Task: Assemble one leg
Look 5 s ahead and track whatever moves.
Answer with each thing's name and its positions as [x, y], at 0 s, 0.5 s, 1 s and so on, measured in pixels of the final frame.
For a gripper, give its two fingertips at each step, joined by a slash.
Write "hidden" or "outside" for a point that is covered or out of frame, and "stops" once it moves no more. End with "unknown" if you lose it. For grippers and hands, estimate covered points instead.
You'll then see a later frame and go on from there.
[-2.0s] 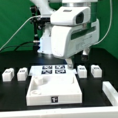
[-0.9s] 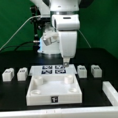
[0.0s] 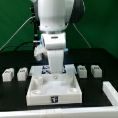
white square tabletop: [54, 90] [54, 90] [54, 91] [54, 91] [69, 95] [77, 97] [84, 99] stops
gripper: [56, 78]/[54, 70] [55, 83]/[54, 75] [55, 80]/[54, 78] [54, 79]/[54, 79] [68, 82]/[68, 81] [78, 86]/[78, 85] [80, 86]/[79, 84] [80, 90]/[78, 81] [80, 90]/[77, 80] [84, 76]/[84, 68] [89, 72]/[101, 66]

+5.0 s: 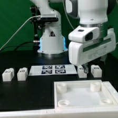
white table leg with tags: [96, 71] [96, 71] [96, 71] [96, 71] [96, 71] [96, 71] [96, 71] [99, 70] [98, 67] [98, 63] [98, 50]
gripper: [89, 72]/[101, 66] [90, 70]/[107, 67] [96, 67]/[113, 65] [94, 66]/[111, 65] [93, 69]/[109, 68] [93, 71]/[109, 70] [92, 71]/[108, 70] [96, 71]/[104, 71] [96, 71]/[104, 71] [96, 65]/[104, 64] [94, 47]/[104, 46]

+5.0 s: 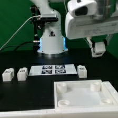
white table leg with tags: [98, 50] [100, 51] [102, 53] [107, 58] [113, 65] [113, 71] [113, 76] [112, 81] [110, 83] [108, 85] [107, 87]
gripper: [94, 47]/[104, 46] [96, 44]/[106, 42] [95, 42]/[106, 40] [96, 46]/[108, 44] [106, 56]/[117, 54] [104, 63]/[116, 61] [104, 64]/[116, 62] [105, 71]/[116, 69] [103, 73]/[114, 72] [101, 75]/[112, 74] [99, 78]/[110, 76]

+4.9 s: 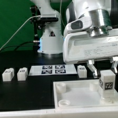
white table leg with tags: [107, 86] [107, 89] stops
gripper: [100, 77]/[111, 75] [101, 80]/[111, 78] [96, 80]/[114, 78] [94, 81]/[117, 78] [94, 78]/[117, 74] [98, 69]/outside [94, 72]/outside [93, 75]/outside [93, 82]/outside [100, 81]/[112, 82] [103, 80]/[111, 84]

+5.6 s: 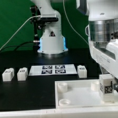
gripper: [108, 81]/[114, 86] [98, 81]/outside [94, 84]/outside [101, 84]/[112, 84] [100, 85]/[112, 85] [99, 85]/[111, 86] [93, 86]/outside [93, 86]/outside [99, 86]/[111, 87] [99, 85]/[109, 87] [101, 84]/[104, 89]

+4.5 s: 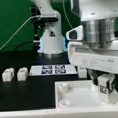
white table leg with tags: [105, 90] [107, 91] [108, 91] stops
gripper: [99, 85]/[109, 87] [101, 84]/[104, 89] [102, 83]/[113, 90] [103, 83]/outside [100, 86]/outside [102, 85]/[117, 86] [105, 85]/[115, 88] [110, 85]/[114, 89] [109, 84]/[115, 90] [101, 84]/outside [96, 87]/outside

